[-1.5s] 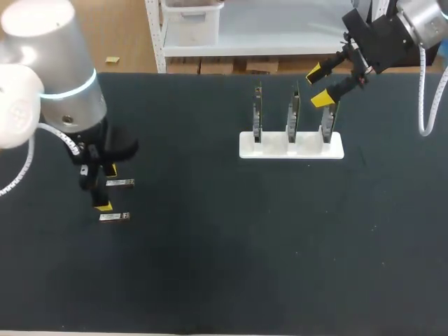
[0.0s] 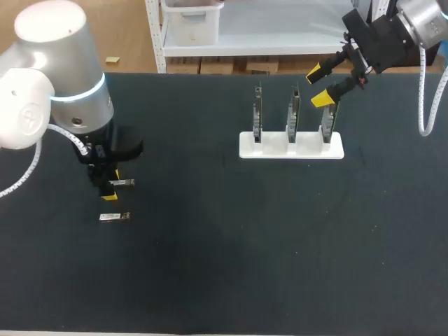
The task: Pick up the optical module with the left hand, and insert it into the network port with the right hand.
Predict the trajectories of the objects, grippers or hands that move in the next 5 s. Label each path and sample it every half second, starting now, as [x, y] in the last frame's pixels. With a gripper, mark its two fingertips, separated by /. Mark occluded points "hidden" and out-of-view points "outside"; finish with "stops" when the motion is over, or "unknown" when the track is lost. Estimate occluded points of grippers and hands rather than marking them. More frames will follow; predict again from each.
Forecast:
silver optical module: [120, 183] [133, 146] [146, 110] [194, 80] [242, 50] [275, 36] [285, 45] [294, 55] [300, 61] [299, 66] [300, 70]
robot's left gripper: [114, 182]/[112, 198] [120, 178]/[119, 182] [140, 117]/[140, 121] [181, 44]/[183, 47] [248, 29]/[249, 33] [280, 46]/[280, 50] [294, 60]/[294, 64] [297, 65]/[298, 69] [301, 67]/[301, 70] [300, 72]/[301, 76] [301, 77]/[302, 81]

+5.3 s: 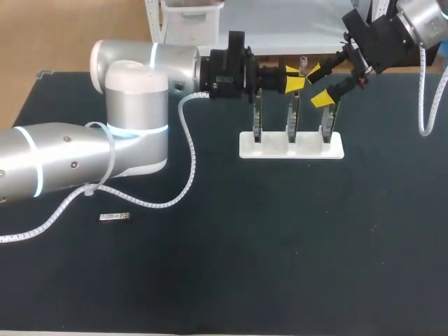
robot's right gripper: [314, 103]/[309, 82] [314, 103]/[309, 82] [314, 103]/[309, 82] [314, 103]/[309, 82] [314, 103]/[309, 82] [314, 103]/[309, 82] [314, 103]/[309, 82] [314, 103]/[309, 82] [314, 103]/[309, 82] [313, 94]/[309, 71] [309, 82]/[305, 57]

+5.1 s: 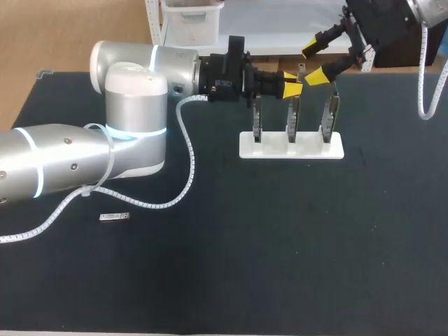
robot's left gripper: [300, 84]/[300, 88] [300, 84]/[300, 88] [300, 84]/[300, 88] [300, 84]/[300, 88] [300, 84]/[300, 88] [300, 84]/[300, 88] [300, 84]/[300, 88] [299, 76]/[301, 96] [290, 72]/[295, 99] [290, 74]/[293, 103] [289, 78]/[292, 106]
robot's right gripper: [308, 81]/[304, 56] [306, 83]/[303, 60] [302, 84]/[300, 61] [301, 83]/[298, 61] [301, 83]/[298, 60] [299, 76]/[298, 67] stops

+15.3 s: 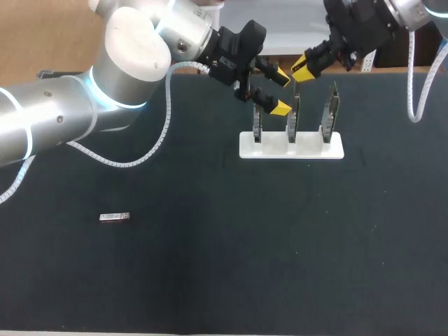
silver optical module: [296, 82] [296, 83] [296, 84] [296, 85] [296, 87] [296, 87] [296, 87] [297, 89] [298, 88] [297, 91] [295, 97]
robot's right gripper: [296, 77]/[295, 73] [297, 77]/[296, 73] [296, 80]/[295, 75] [296, 83]/[295, 79] [295, 84]/[294, 73] [303, 74]/[299, 51] [297, 69]/[296, 61] [293, 71]/[293, 70] [293, 71]/[293, 71] [295, 70]/[295, 70] [295, 75]/[295, 75]

